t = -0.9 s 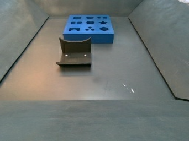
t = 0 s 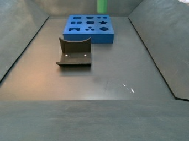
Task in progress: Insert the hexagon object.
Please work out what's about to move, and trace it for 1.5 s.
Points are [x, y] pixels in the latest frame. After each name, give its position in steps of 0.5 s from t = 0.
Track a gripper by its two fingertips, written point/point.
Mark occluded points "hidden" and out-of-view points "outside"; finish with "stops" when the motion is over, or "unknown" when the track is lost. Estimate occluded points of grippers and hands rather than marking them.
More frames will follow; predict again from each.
green hexagonal peg: [102, 0] [104, 13] [105, 16] [104, 22]
robot gripper: outside [99, 10]/[110, 11] [100, 13]/[110, 14] [99, 18]/[109, 20]

